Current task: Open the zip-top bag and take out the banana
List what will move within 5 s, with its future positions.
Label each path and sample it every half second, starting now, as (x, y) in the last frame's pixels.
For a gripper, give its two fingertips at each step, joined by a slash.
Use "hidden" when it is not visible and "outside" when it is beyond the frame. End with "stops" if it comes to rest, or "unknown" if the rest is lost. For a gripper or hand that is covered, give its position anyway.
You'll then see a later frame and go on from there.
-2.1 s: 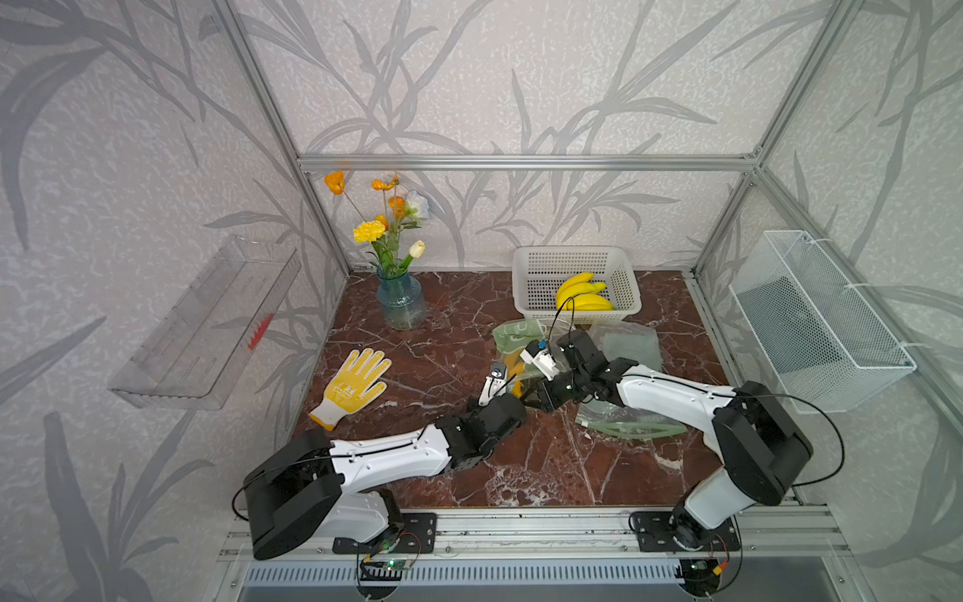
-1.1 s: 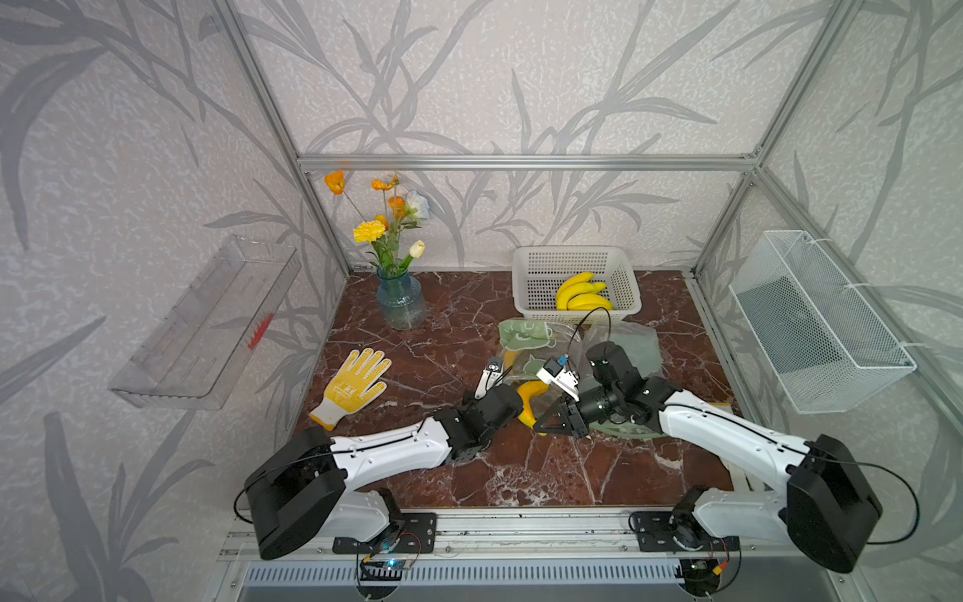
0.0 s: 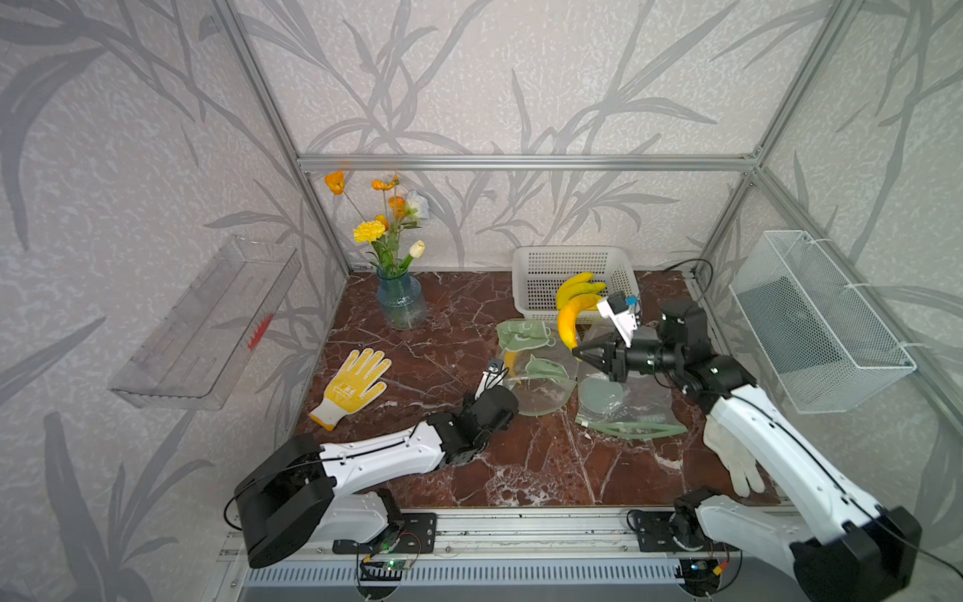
orange-yellow banana: (570, 318) (562, 284) (556, 287) stops
robot's left gripper: (496, 391)/(497, 391) (505, 394)/(507, 394) (505, 394)/(507, 394) (507, 392)/(508, 392) (509, 392)/(510, 392) stops
robot's right gripper: (573, 351)/(574, 350) (561, 297)/(563, 296) (561, 304)/(577, 303) (565, 356)/(581, 344) (549, 412)/(563, 397) (526, 399)/(539, 387) (516, 393)/(530, 383) (512, 383)/(526, 373) (510, 384)/(524, 374) (509, 381)/(517, 374) (511, 377)/(514, 374)

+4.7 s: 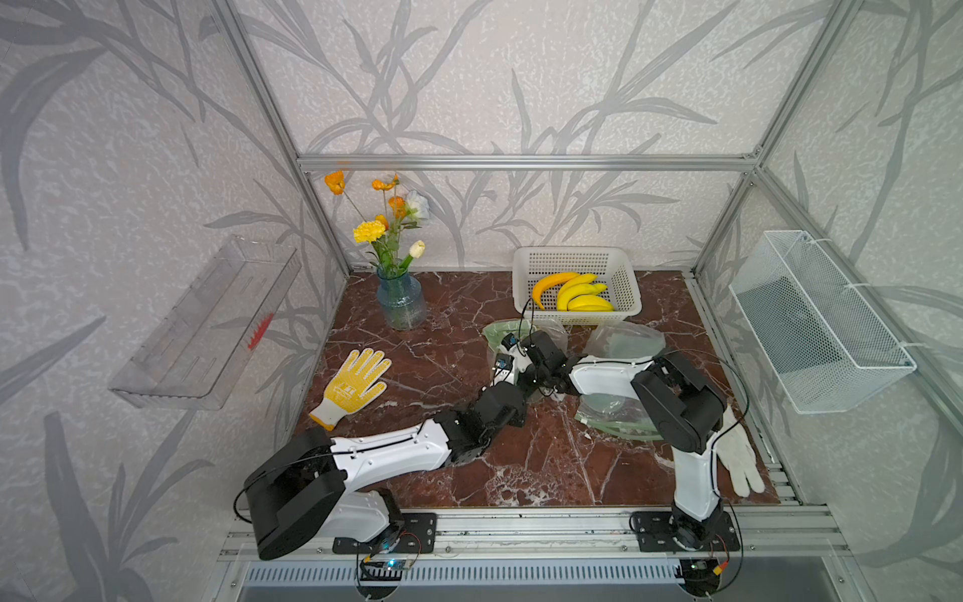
orange-yellow banana: hidden hidden (519, 382) (517, 383) (513, 385) (527, 388) (554, 393) (565, 372) (567, 335) (568, 298) (571, 281)
clear zip-top bag with green cartoon print: (528, 358) (528, 358) (526, 374) (526, 382) (526, 381) (519, 376) (508, 369) (503, 368) (502, 373) stops
robot's left gripper: (518, 390)/(520, 390) (514, 390)/(515, 390) (469, 371)/(508, 374) (467, 359)/(490, 352) (488, 360)/(500, 355) (481, 343)/(482, 343) (467, 338)/(468, 338) (464, 339)/(469, 338) (436, 351)/(470, 342) (422, 375)/(458, 366) (420, 375)/(457, 366)
robot's right gripper: (509, 379)/(516, 374) (513, 377)/(514, 376) (523, 394)/(524, 393) (523, 403)/(524, 402) (521, 402)/(522, 401) (522, 411)/(523, 410) (564, 453)/(564, 451) (563, 395)/(564, 393) (563, 320)/(565, 320) (563, 313)/(569, 312) (568, 314)/(582, 312)

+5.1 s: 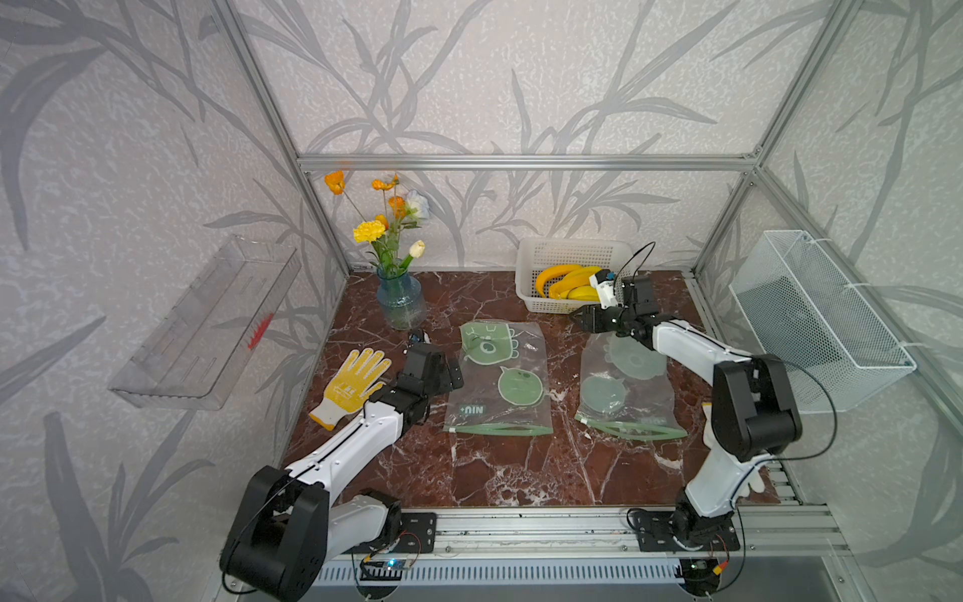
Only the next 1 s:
robot's left gripper: (419, 375)/(456, 367) (400, 366)/(440, 361) (390, 364)/(428, 365)
robot's right gripper: (569, 316)/(585, 314) (598, 358)/(627, 347) (615, 362)/(647, 356)

